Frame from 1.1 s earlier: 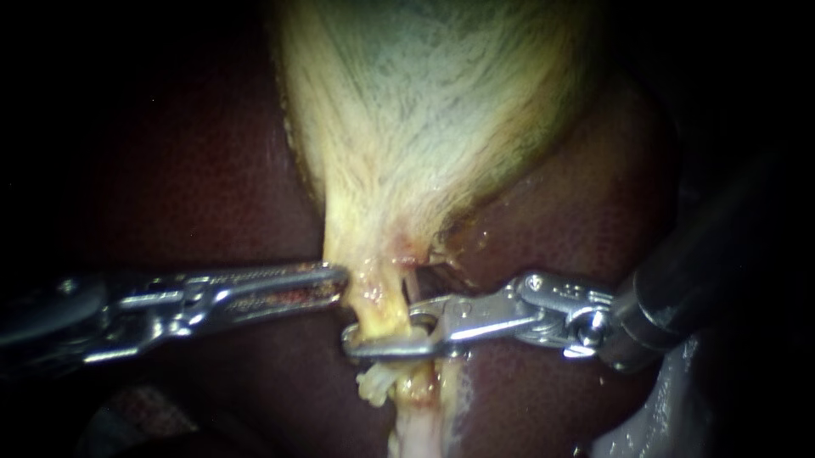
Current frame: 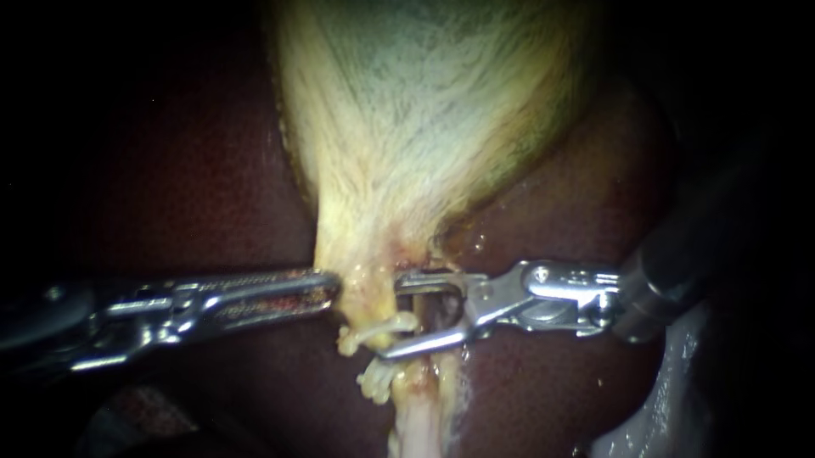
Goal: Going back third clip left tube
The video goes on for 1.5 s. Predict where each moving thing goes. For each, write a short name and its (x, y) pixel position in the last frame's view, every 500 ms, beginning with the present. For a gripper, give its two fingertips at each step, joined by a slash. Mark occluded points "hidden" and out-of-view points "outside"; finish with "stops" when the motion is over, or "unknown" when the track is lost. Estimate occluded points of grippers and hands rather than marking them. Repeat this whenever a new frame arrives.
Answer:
white surgical clip: (377, 332) (374, 329) (380, 325) (391, 322)
left gripper: (339, 280)/(331, 299) (335, 272)/(331, 292) (344, 267)/(340, 287) (363, 264)/(359, 283)
right gripper: (397, 282)/(381, 355) (456, 269)/(461, 345) (484, 254)/(488, 331) (486, 255)/(491, 333)

